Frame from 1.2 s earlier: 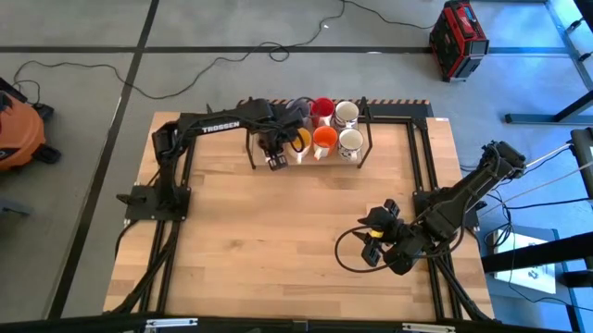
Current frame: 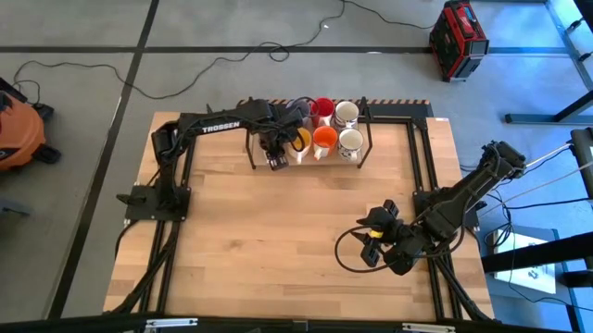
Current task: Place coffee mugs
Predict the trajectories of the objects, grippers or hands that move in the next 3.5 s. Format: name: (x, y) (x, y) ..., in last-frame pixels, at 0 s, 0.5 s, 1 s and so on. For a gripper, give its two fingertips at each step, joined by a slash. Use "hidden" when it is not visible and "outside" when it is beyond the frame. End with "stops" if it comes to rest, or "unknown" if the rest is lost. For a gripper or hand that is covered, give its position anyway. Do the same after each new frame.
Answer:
robot's left gripper: (275, 151)/(276, 156) (273, 143)/(274, 150) (257, 153)/(256, 161) (238, 157)/(238, 165) (242, 175)/(240, 182) (235, 177)/(233, 184) (231, 179)/(230, 186) (235, 172)/(236, 179)
robot's right gripper: (352, 234)/(357, 224) (352, 230)/(357, 219) (358, 207)/(358, 206) (365, 198)/(365, 197) (368, 202)/(368, 200) (371, 201)/(370, 200) (374, 192)/(373, 191) (374, 192)/(374, 191)

